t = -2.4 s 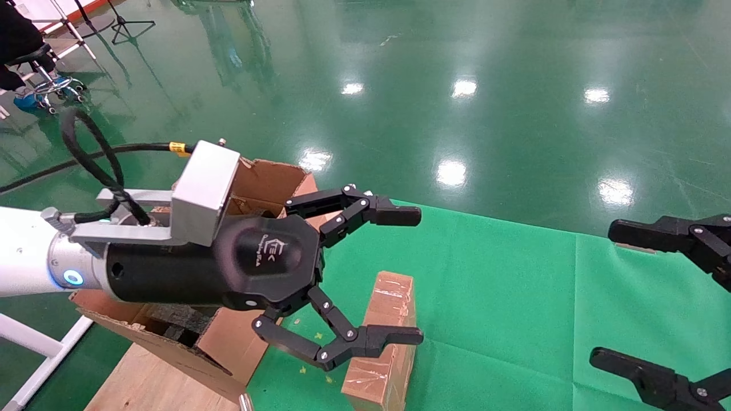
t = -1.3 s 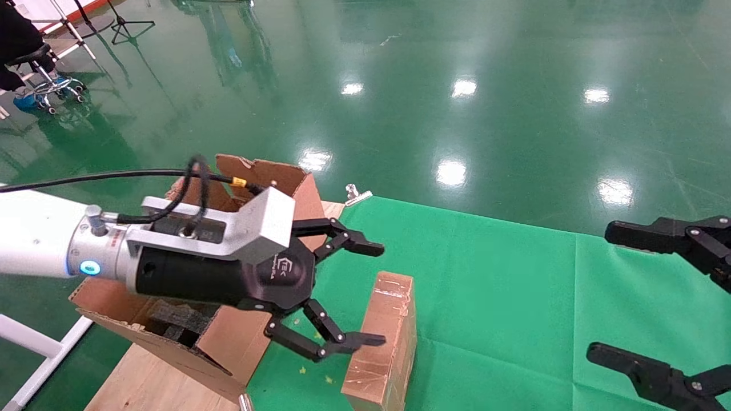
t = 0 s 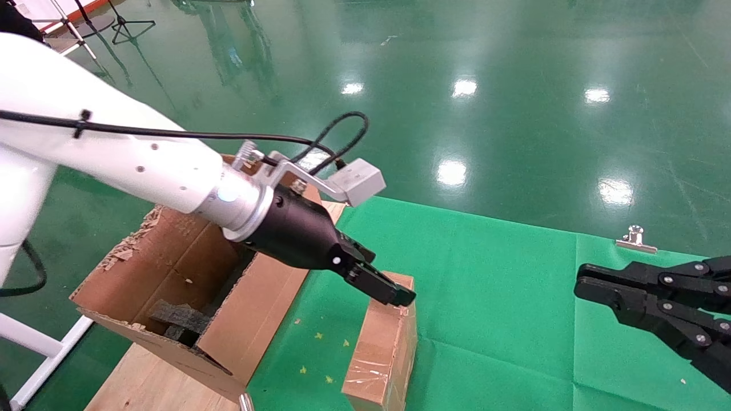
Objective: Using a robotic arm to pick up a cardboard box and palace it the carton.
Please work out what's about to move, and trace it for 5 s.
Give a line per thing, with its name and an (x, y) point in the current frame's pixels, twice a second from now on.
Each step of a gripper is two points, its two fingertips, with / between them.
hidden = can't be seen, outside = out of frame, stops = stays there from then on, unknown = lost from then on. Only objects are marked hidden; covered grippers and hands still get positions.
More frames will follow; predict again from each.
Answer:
small taped cardboard box: (382, 342) (380, 342) (379, 342) (378, 343) (367, 322) (316, 213) (247, 175) (150, 243) (174, 236) (179, 259) (178, 271)
robot's left gripper: (417, 302)/(388, 265) (417, 341)/(388, 298) (412, 355)/(387, 307) (412, 354)/(388, 307) (410, 348)/(391, 313) (376, 248)/(367, 235) (226, 158)/(221, 151) (166, 210)/(161, 206) (177, 204)/(172, 201) (182, 242)/(177, 239) (181, 263)/(177, 260)
robot's right gripper: (688, 325)/(690, 307) (688, 319)/(689, 312) (688, 319)/(689, 312) (688, 323)/(690, 308) (693, 346)/(699, 291) (711, 379)/(720, 274) (723, 396)/outside stops

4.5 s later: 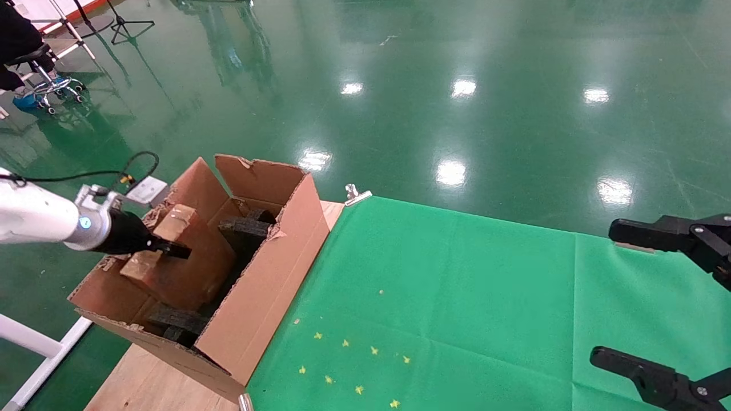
small taped cardboard box: (179, 259) (178, 271) (188, 271) (204, 281) (212, 288) (212, 288) (212, 288) (212, 288) hidden hidden hidden
robot's left gripper: (182, 242)/(177, 239) (181, 263)/(177, 260) (183, 264)/(172, 257) (200, 230)/(178, 217) (206, 174)/(176, 154) (256, 182)/(230, 159) (322, 197)/(302, 168) (375, 224)/(360, 179) (411, 283)/(405, 206) (417, 342)/(419, 233) (416, 331)/(417, 228)

